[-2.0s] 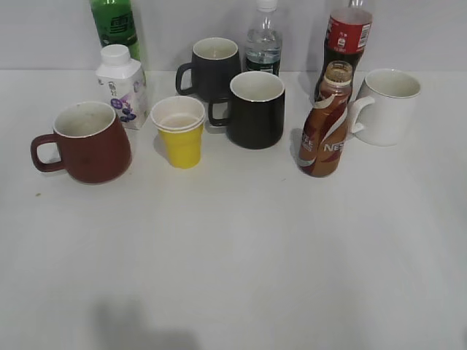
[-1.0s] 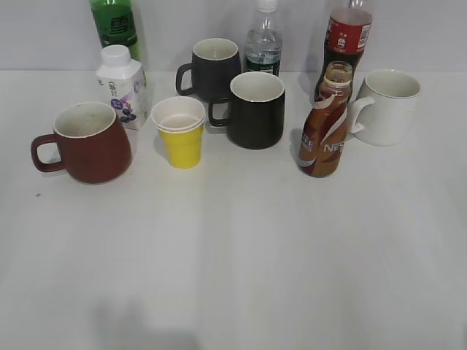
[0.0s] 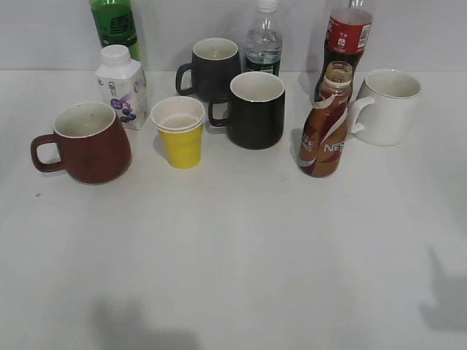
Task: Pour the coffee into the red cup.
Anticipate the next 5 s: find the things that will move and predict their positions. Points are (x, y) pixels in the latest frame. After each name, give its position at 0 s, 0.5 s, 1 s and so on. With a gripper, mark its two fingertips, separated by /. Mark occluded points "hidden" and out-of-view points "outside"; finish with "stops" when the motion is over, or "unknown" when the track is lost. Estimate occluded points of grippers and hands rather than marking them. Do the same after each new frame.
red mug: (86, 143) (86, 143) (86, 143) (86, 143) (87, 142) (88, 139) (88, 136) (77, 130) (67, 125) (77, 143) (116, 175)
brown Nescafe coffee bottle: (325, 122) (325, 122) (325, 122) (325, 122) (325, 122) (325, 122) (325, 122) (326, 121) (325, 120) (320, 117) (329, 108)
robot's left gripper: outside outside outside/(10, 154) (16, 163)/(41, 164) (28, 154)/(52, 155) (32, 145)/(56, 146) (56, 133)/(60, 133) (35, 117)/(39, 117) (30, 97)/(35, 98) (44, 106)/(48, 108) (83, 128)/(87, 131)
robot's right gripper: outside outside (425, 107)/outside (426, 97)/outside (425, 98)/outside (425, 99)/outside (419, 107)/(463, 97) (335, 153)/(374, 138) (306, 163)/(342, 154) (287, 147)/(321, 140) (292, 139)/(320, 133)

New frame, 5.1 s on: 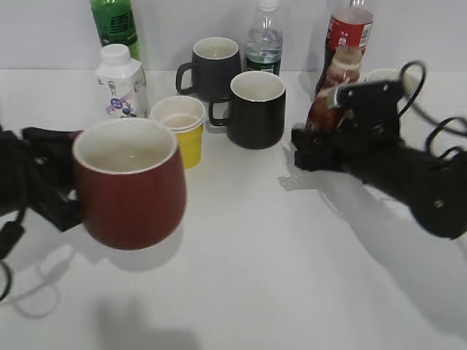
red mug: (125, 182) (188, 149) (217, 134) (232, 163) (234, 170) (235, 173) (235, 177) stops
brown Nescafe coffee bottle: (331, 106) (304, 56) (290, 69) (289, 76) (288, 80) (287, 82) (287, 82) (286, 79) (285, 73) (285, 68) (285, 63)
robot's left gripper: (101, 139)/(105, 142) (162, 122)/(165, 124) (196, 100)/(199, 102) (216, 120)/(218, 123) (220, 125)/(222, 128) (220, 125)/(223, 129) (223, 129)/(225, 132) stops
robot's right gripper: (296, 137)/(326, 130) (284, 100)/(308, 70) (285, 96)/(296, 56) (286, 94)/(292, 52) (288, 93)/(288, 51) (289, 91)/(285, 50) (289, 85)/(283, 44) (290, 78)/(285, 37) (290, 69)/(284, 28) (290, 66)/(283, 25) (291, 59)/(287, 17)

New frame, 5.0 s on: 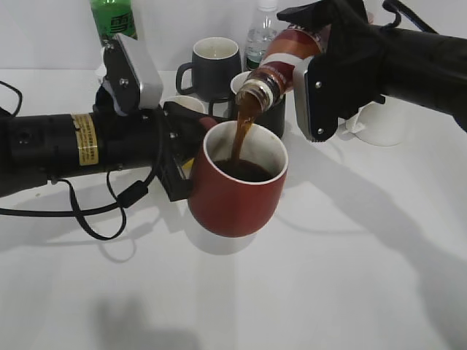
red mug: (236, 178) (236, 164) (221, 135) (126, 94) (94, 102) (97, 120) (103, 136) (107, 138) stops
brown Nescafe coffee bottle: (285, 63) (291, 62) (301, 33) (320, 21) (342, 42) (347, 49) (347, 56) (340, 80) (330, 104) (328, 106) (327, 106)
robot's left gripper: (224, 128)/(227, 131) (223, 117)/(226, 120) (206, 97)/(209, 100) (98, 65)/(101, 67) (52, 82)/(56, 83) (64, 116)/(68, 117) (70, 120)/(74, 121) (67, 126)/(82, 130) (53, 140)/(70, 143) (31, 140)/(49, 142) (36, 161)/(54, 162)
robot's right gripper: (291, 59)/(287, 17) (294, 73)/(295, 29) (280, 59)/(302, 20) (287, 38)/(321, 20) (307, 68)/(341, 61) (313, 85)/(346, 80) (314, 83)/(347, 77) (306, 121)/(336, 115) (302, 135)/(335, 128) (301, 146)/(339, 138) (320, 174)/(361, 166)

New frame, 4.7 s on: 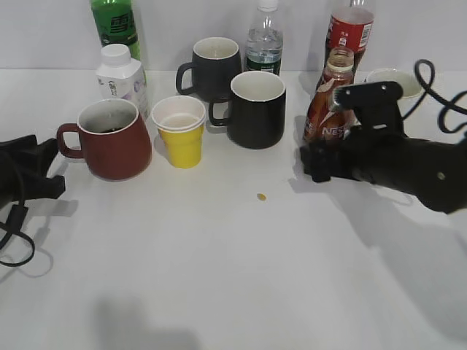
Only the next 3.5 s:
robot's left gripper: (36, 143)/(54, 146) (25, 168)/(44, 169) outside outside stops
robot's right gripper: (306, 154)/(345, 146) (329, 176)/(371, 168) (410, 225)/(457, 209) outside outside outside outside outside

